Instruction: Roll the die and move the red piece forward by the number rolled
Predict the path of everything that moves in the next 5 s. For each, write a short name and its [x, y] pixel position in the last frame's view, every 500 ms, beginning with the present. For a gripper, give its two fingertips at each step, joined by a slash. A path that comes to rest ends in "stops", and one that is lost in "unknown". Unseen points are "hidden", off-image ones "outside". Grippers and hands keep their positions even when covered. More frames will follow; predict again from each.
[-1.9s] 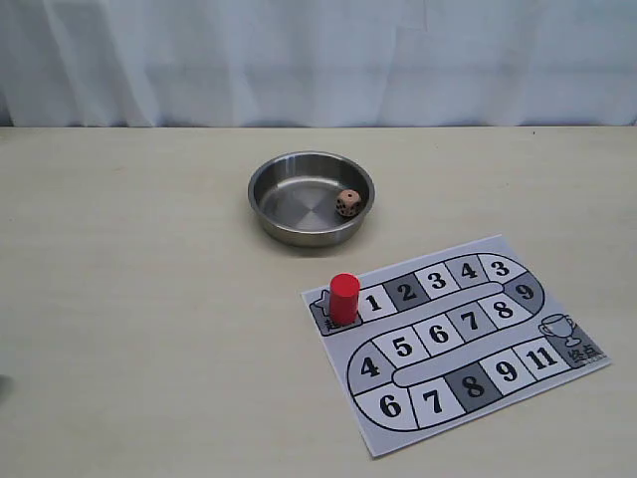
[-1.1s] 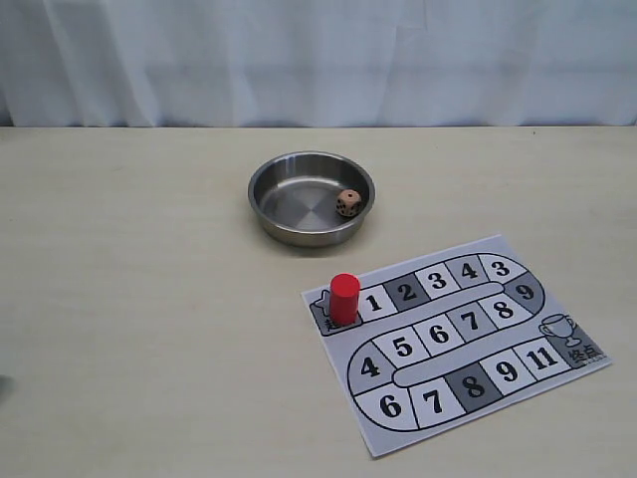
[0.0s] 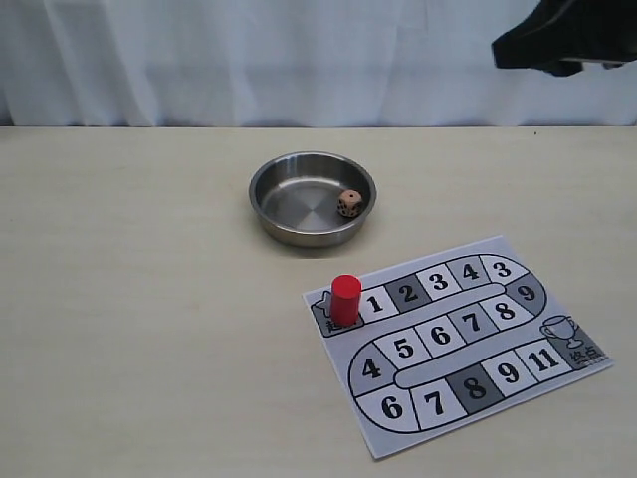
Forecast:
robot's right gripper: [496, 53]/[534, 38] [353, 103]/[397, 82] [313, 156]/[350, 133] [305, 191]/[338, 165] [304, 195]/[339, 172] [313, 183]/[348, 161] [316, 202]/[350, 180] [321, 209]/[353, 185] [325, 209]/[357, 184] [317, 213]/[352, 192] [329, 217]/[360, 193]

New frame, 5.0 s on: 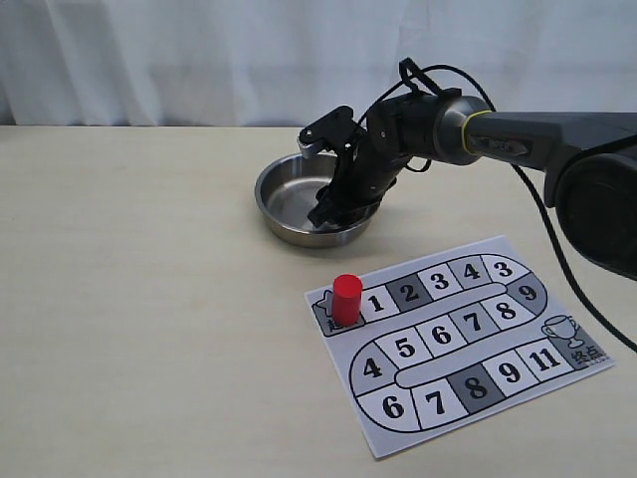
wooden die with black pips: hidden hidden [360, 198] [423, 201] [542, 217] [520, 233] [405, 250] [313, 264] stops
robot's right gripper: [329, 217]/[360, 193] [336, 212]/[355, 200] [329, 181]/[352, 173] [397, 204]/[421, 196] [550, 202]/[579, 198] [484, 213]/[508, 216] [463, 201]/[526, 211] [503, 221]/[523, 224] [514, 209]/[517, 209] [376, 232]/[425, 216] [316, 282]/[362, 257]

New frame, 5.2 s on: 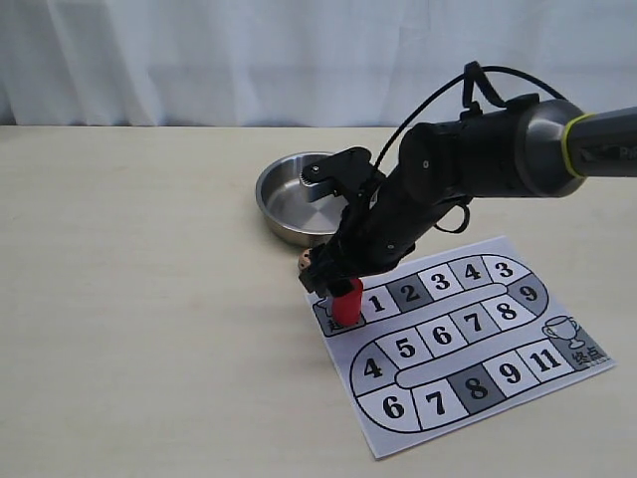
red cylindrical game piece: [345, 300] [345, 300] [361, 291] [376, 282] [383, 285] [396, 282] [417, 272] [442, 252] [444, 268] [459, 262] [475, 257]
robot's right gripper: [317, 288]/[363, 262] [320, 306]/[363, 279] [328, 292]/[355, 277] [367, 266]/[394, 254] [360, 290]/[387, 280] [384, 253]/[412, 244] [388, 267]/[415, 258] [421, 248]/[450, 241] [420, 267]/[447, 260] [452, 233]/[481, 229] [454, 255]/[482, 252]

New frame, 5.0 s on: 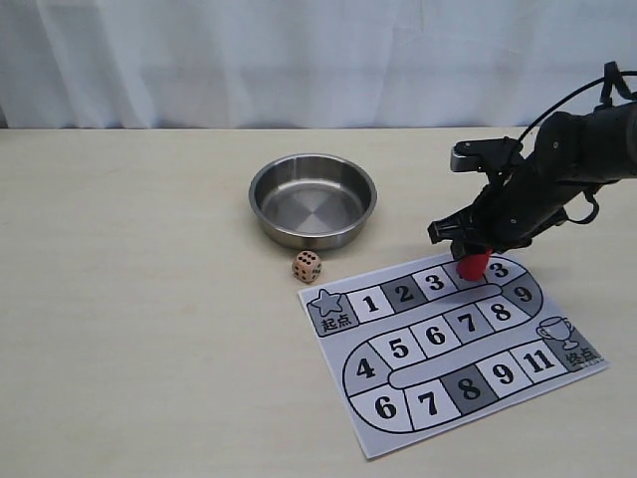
red cylindrical game piece: [475, 257] [491, 252] [506, 249] [518, 253] [530, 257] [533, 269] [533, 277] stops
robot's right gripper: [454, 255]/[482, 252] [465, 224]/[495, 219] [481, 253]/[511, 251] [484, 248]/[514, 245] [504, 248]/[536, 247] [513, 270]/[545, 270] [510, 277]/[546, 277] [505, 237]/[570, 240] [588, 215]/[593, 215] outside outside

